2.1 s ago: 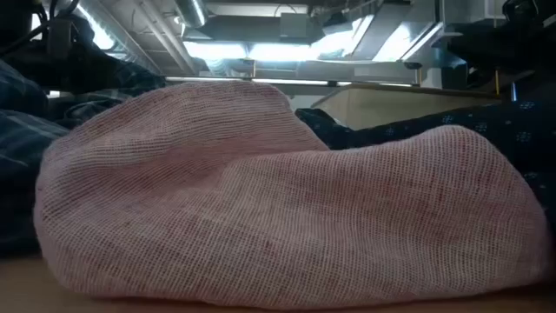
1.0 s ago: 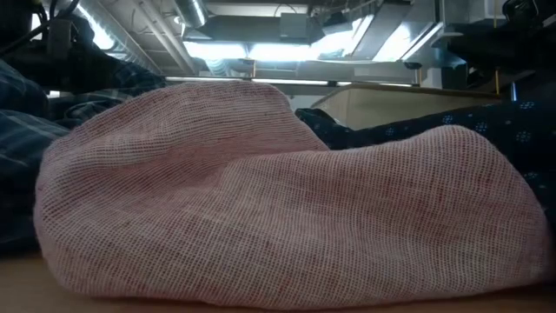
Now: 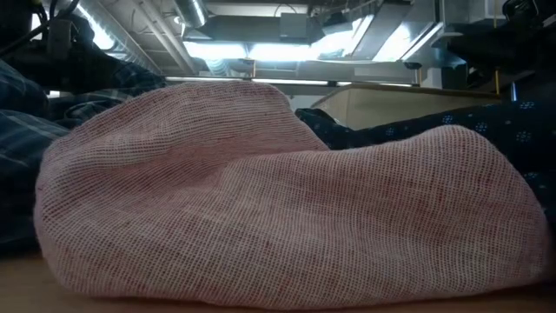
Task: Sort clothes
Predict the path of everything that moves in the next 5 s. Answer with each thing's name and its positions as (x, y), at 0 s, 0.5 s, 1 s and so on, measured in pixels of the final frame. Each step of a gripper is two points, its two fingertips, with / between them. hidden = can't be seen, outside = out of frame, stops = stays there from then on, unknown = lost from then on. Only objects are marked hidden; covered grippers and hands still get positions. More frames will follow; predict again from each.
blue plaid shirt: (56, 148) (57, 147) (60, 144) (65, 139) stops
white and gray sock: hidden hidden hidden hidden hidden hidden hidden (368, 83) (380, 58) (395, 77) hidden
robot's left gripper: (151, 86)/(148, 77) (151, 86)/(148, 78) (151, 74)/(148, 64) (150, 59)/(147, 51) stops
robot's right gripper: (452, 42)/(450, 45) (452, 42)/(450, 45) (447, 19)/(445, 22) (386, 30)/(385, 33) (372, 98)/(365, 107) (378, 162)/(366, 161) (372, 162)/(372, 162) (364, 85)/(364, 86) (379, 18)/(379, 18) (387, 89)/(387, 89) (388, 111)/(389, 111)

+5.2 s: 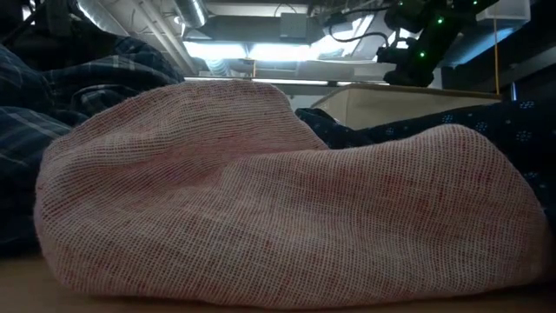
white and gray sock: hidden hidden hidden hidden hidden hidden hidden (380, 53) (406, 81) hidden hidden
robot's right gripper: (387, 112)/(390, 111) (357, 48)/(356, 56) (339, 61)/(330, 69) (326, 142)/(319, 141) (320, 148)/(319, 147) (324, 122)/(324, 121) (342, 27)/(342, 27) (387, 26)/(387, 26) (397, 91)/(398, 91) (394, 101)/(397, 101) (351, 41)/(352, 53)

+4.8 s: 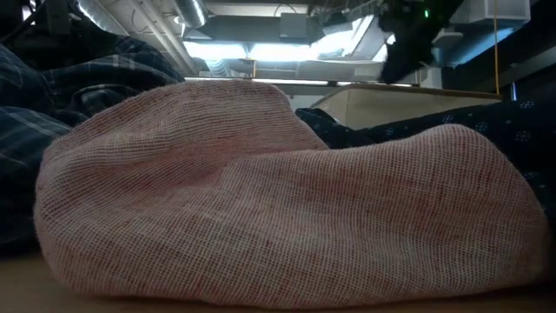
white sock: hidden hidden hidden hidden hidden (312, 82) (358, 69) (401, 78) hidden hidden hidden
robot's left gripper: (150, 60)/(147, 49) (150, 60)/(147, 49) (150, 60)/(147, 49) (150, 60)/(147, 50) (150, 60)/(147, 50) (150, 61)/(147, 50) (150, 61)/(147, 50) (150, 61)/(147, 50) (150, 61)/(147, 50) (151, 65)/(148, 54) (147, 41)/(141, 26)
robot's right gripper: (374, 75)/(380, 80) (332, 55)/(325, 64) (321, 133)/(308, 125) (315, 144)/(311, 140) (308, 124)/(308, 123) (329, 26)/(329, 26) (385, 13)/(386, 12) (393, 79)/(393, 79) (392, 102)/(394, 100) (369, 72)/(378, 72) (330, 17)/(325, 26)

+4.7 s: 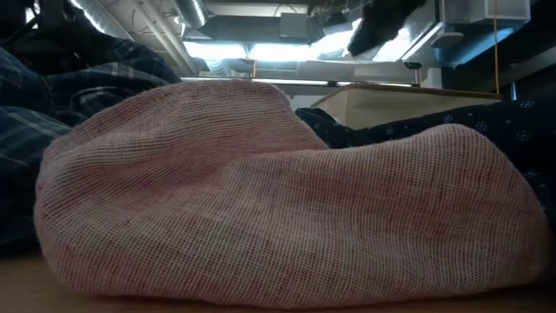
blue plaid shirt: (64, 140) (71, 128) (65, 139) (58, 150) (54, 156) (54, 153) (55, 150) (56, 144) (56, 139) (59, 137) (63, 135)
robot's left gripper: (151, 66)/(146, 52) (152, 44)/(147, 29) (149, 44)/(140, 27) (70, 66)/(63, 55) (62, 142)/(50, 135) (132, 161)/(118, 153) (140, 149)/(127, 139) (83, 130)/(82, 128) (121, 181)/(120, 174) (136, 164)/(134, 155) (106, 124)/(101, 114)
robot's right gripper: (345, 45)/(348, 51) (313, 29)/(308, 37) (240, 63)/(241, 68) (205, 81)/(213, 86) (191, 104)/(204, 109) (153, 85)/(169, 89) (153, 141)/(173, 136) (166, 173)/(181, 165) (144, 159)/(161, 150) (154, 218)/(166, 206) (164, 203)/(166, 201)

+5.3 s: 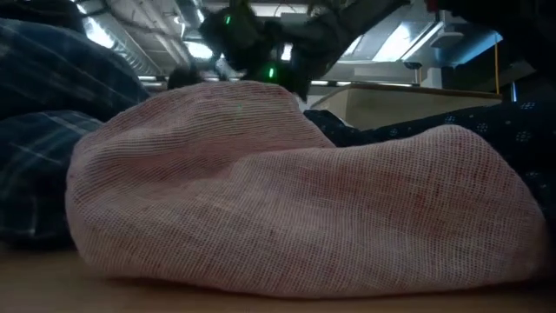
blue plaid shirt: (68, 135) (97, 112) (135, 117) (134, 116) (118, 130) (109, 140) (107, 143) (103, 148) (99, 153) stops
robot's left gripper: (77, 125)/(69, 117) (62, 106)/(47, 95) (60, 105)/(44, 94) (67, 102)/(53, 91) (88, 86)/(79, 75) stops
robot's right gripper: (168, 163)/(169, 162) (178, 62)/(180, 62) outside outside (208, 19)/(210, 19) (197, 60)/(200, 61) (194, 63)/(207, 66) (206, 35)/(219, 41) (228, 17)/(236, 28) (237, 17)/(241, 31) (239, 36)/(241, 50)

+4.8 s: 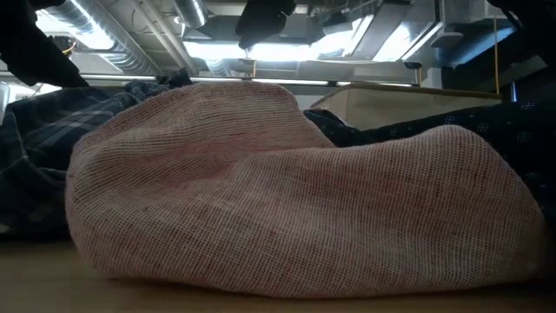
blue plaid shirt: (97, 155) (97, 155) (97, 155) (97, 155) (97, 156) (96, 157) (96, 158) (97, 158) (97, 159) (100, 139) (178, 65)
robot's left gripper: (88, 84)/(79, 72) (88, 85)/(78, 72) (77, 101)/(72, 87) (95, 141)/(98, 133) (108, 144)/(110, 142) (123, 125)/(121, 122) (117, 123)/(115, 118) (110, 145)/(110, 142) (109, 143)/(109, 140) (98, 107)/(93, 102) (83, 103)/(74, 95)
robot's right gripper: (239, 29)/(241, 43) (225, 57)/(227, 70) (169, 95)/(184, 109) (158, 116)/(178, 129) (151, 122)/(175, 134) (142, 131)/(169, 140) (164, 128)/(191, 129) (168, 159)/(190, 165) (163, 162)/(165, 163) (163, 64)/(164, 64) outside

